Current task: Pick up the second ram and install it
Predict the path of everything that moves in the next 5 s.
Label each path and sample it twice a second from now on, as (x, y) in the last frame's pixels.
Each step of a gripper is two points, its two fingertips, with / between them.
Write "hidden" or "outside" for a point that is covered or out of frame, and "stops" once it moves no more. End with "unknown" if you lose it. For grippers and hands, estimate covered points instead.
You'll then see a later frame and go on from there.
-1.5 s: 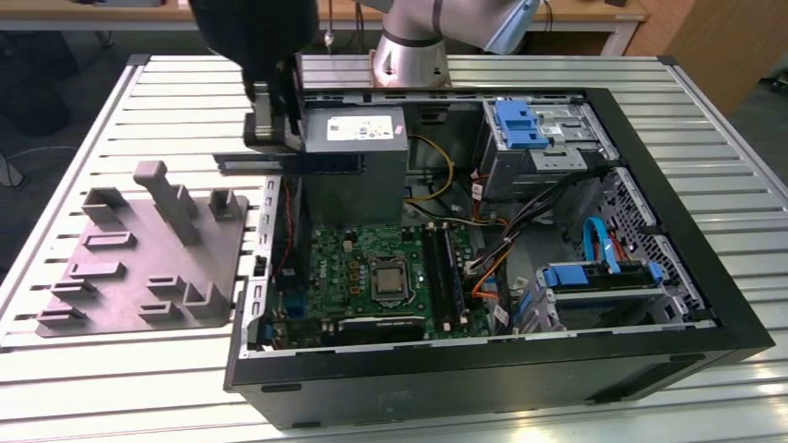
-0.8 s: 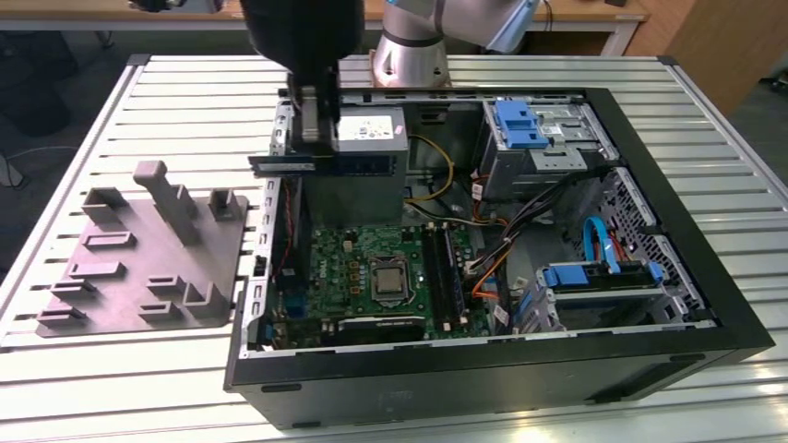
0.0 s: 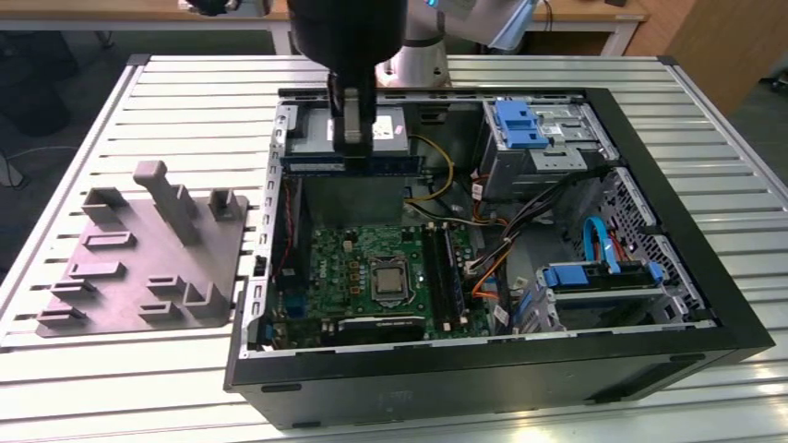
RAM stick: (353, 166) (366, 167) (378, 167) (390, 167) (402, 168) (414, 169) (426, 170) (438, 171) (448, 173) (451, 179) (449, 185)
gripper: (359, 169)/(359, 173) (372, 170)/(372, 173) (384, 170)/(384, 173) (396, 170)/(396, 173) (408, 170)/(409, 173) (421, 170)/(422, 173) (433, 171)/(433, 174) (444, 172)/(444, 175) (456, 173)/(456, 176) (459, 179)/(460, 182) (452, 186)/(453, 189)

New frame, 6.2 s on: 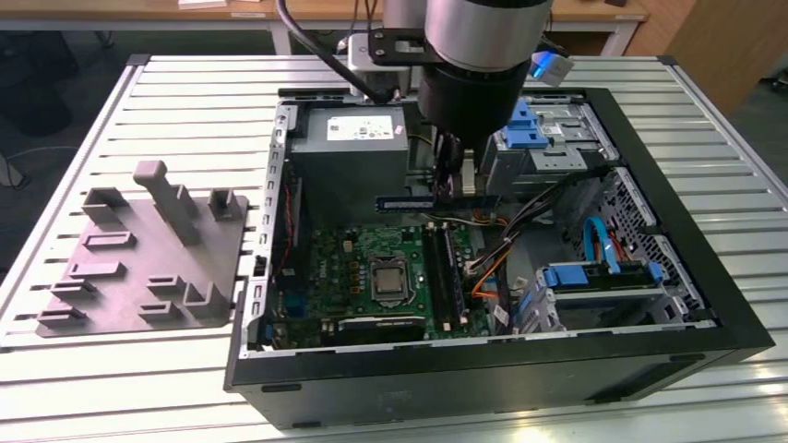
RAM stick: (437, 203) (436, 209) (435, 215) (435, 220) (436, 224) (436, 225) (436, 227) (436, 228) (436, 229) (429, 231) (425, 235)
gripper: (445, 204)/(445, 207) (444, 210)/(444, 213) (443, 215)/(444, 218) (443, 220)/(443, 223) (444, 224)/(445, 227) (444, 229)/(445, 231) (443, 229)/(444, 232) (443, 229)/(444, 232) (443, 230)/(444, 232) (433, 231)/(433, 234) (429, 236)/(429, 239)

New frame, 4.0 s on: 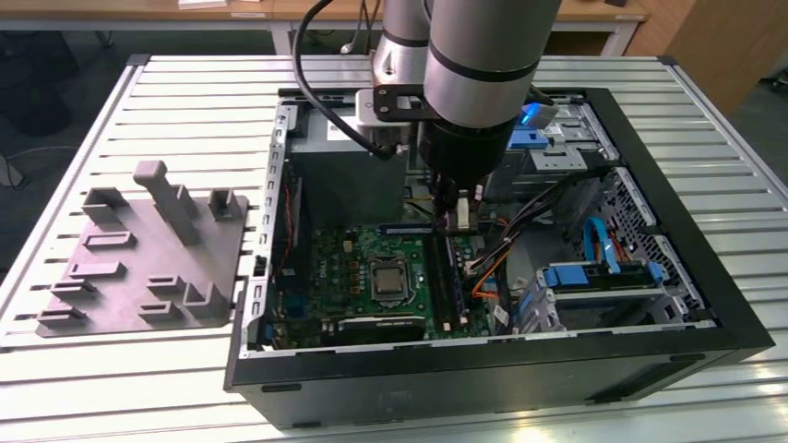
gripper: (443, 230)/(444, 232) (433, 231)/(433, 234) (429, 236)/(429, 239) stops

